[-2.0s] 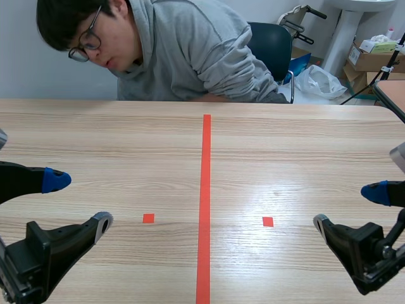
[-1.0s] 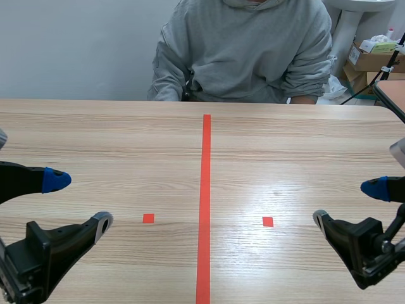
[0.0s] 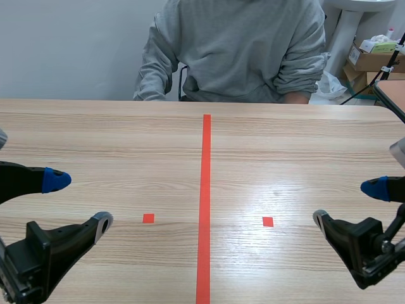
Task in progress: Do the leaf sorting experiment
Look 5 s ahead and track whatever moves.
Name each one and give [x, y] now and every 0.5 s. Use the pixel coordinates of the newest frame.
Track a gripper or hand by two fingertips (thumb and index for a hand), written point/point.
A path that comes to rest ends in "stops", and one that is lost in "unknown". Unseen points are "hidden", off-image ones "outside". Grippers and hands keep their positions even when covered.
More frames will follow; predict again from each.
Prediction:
white fern leaf card with red block: hidden [184, 79] [189, 104] [196, 136] [204, 168] [205, 175] stops
hand on the left: outside [193, 92]/[181, 99] [200, 116]/[186, 122] [208, 145]/[191, 150] [217, 173]/[197, 179] outside outside outside outside outside outside
robot's right gripper: [322, 213]/[366, 188] [322, 213]/[366, 188] [322, 213]/[366, 188] [322, 213]/[366, 188] [322, 213]/[366, 188] [322, 213]/[366, 188] [322, 213]/[366, 188] [322, 213]/[366, 188] [322, 213]/[366, 188] [331, 192]/[374, 168] [302, 174]/[333, 151]

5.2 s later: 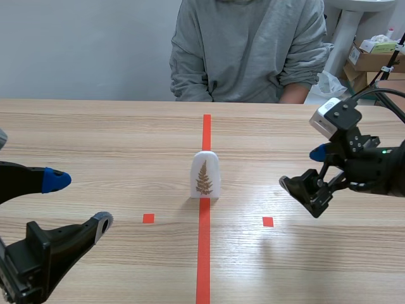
white fern leaf card with red block: [205, 175] [205, 175] [205, 175] [205, 175] [205, 173] [224, 160] [256, 140] [287, 133] [318, 146] [350, 159] [369, 167]
robot's right gripper: [283, 178]/[311, 155] [230, 173]/[254, 148] [200, 177]/[218, 156] [198, 173]/[212, 157] [202, 166]/[206, 161] [203, 164]/[205, 162] [240, 127]/[242, 125] [307, 130]/[309, 130] [373, 138]/[376, 138] [377, 155]/[380, 155] [366, 158]/[382, 160]

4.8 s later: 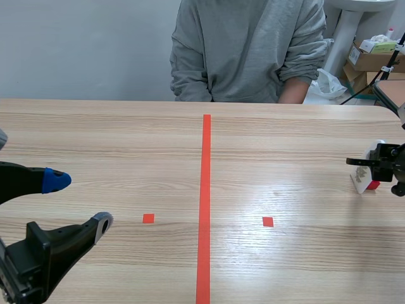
white lobed leaf card with blue block: hidden hidden hidden hidden hidden hidden [215, 98] [211, 138] [208, 165] [207, 169] [207, 172]
hand on the left: outside outside outside outside outside outside [212, 100]/[217, 106] [204, 130]/[204, 153] [199, 149]/[193, 181] [196, 154]/[185, 182] [197, 141]/[176, 162]
robot's right gripper: [375, 155]/[379, 155] [360, 158]/[385, 160] [383, 152]/outside [360, 160]/[398, 150] [332, 201]/[367, 183] [332, 195]/[365, 179] stops

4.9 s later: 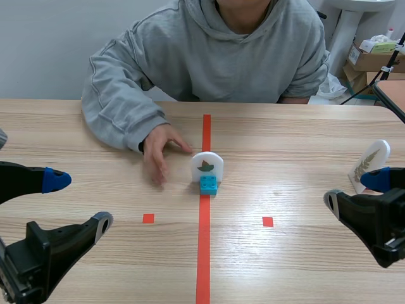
white lobed leaf card with blue block: [207, 172] [207, 172] [207, 172] [207, 172] [207, 172] [207, 172] [207, 172] [207, 172] [207, 173] [201, 173] [166, 166]
hand on the left: [191, 151]/[166, 175] [222, 101]/[214, 108] outside outside outside outside outside outside outside outside outside
robot's left gripper: [64, 187]/[99, 218] [64, 187]/[99, 218] [64, 187]/[99, 218] [73, 173]/[104, 199] [115, 156]/[138, 181] [163, 164]/[185, 186] [190, 157]/[214, 177] [204, 156]/[228, 179] [208, 160]/[217, 170] [212, 164]/[212, 165] [205, 162]/[205, 162]

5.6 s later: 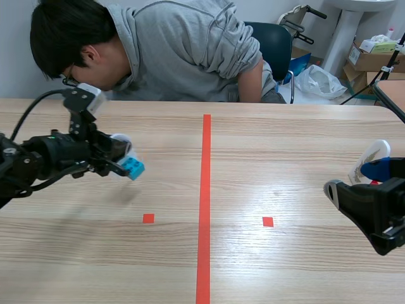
white lobed leaf card with blue block: [124, 158] [38, 150] [17, 163] [22, 171] stops
broad green leaf cutout on red block: hidden hidden hidden hidden hidden hidden hidden hidden [194, 92] [192, 119] [203, 159]
hand on the left: outside outside outside outside outside outside outside outside [200, 93]/[189, 101] [201, 131]/[187, 137] [213, 172]/[196, 174]
robot's left gripper: [119, 145]/[120, 145] [29, 140]/[30, 140] [11, 152]/[12, 152] [19, 161]/[20, 161] outside/[39, 159] [7, 147]/[52, 151] [41, 149]/[79, 169] [63, 187]/[95, 220] [61, 199]/[86, 227] [62, 195]/[88, 222] [62, 192]/[89, 219]

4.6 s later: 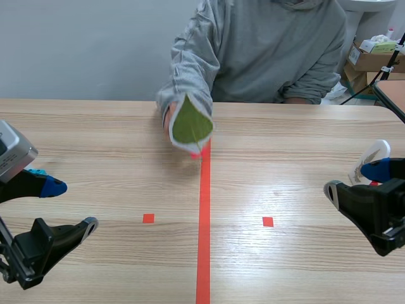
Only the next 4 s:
broad green leaf cutout on red block: [192, 126] [206, 168] stops
hand on the left: [202, 141]/[186, 146] [216, 180]/[198, 181] [215, 183]/[197, 182] [230, 134]/[213, 133] outside outside outside outside [223, 84]/[227, 94]
robot's left gripper: [62, 195]/[88, 222] [63, 191]/[89, 219] [63, 192]/[89, 219] [63, 192]/[89, 219] [63, 192]/[89, 219] [63, 192]/[89, 219] [63, 192]/[89, 219] [73, 180]/[99, 205] [111, 173]/[130, 195]

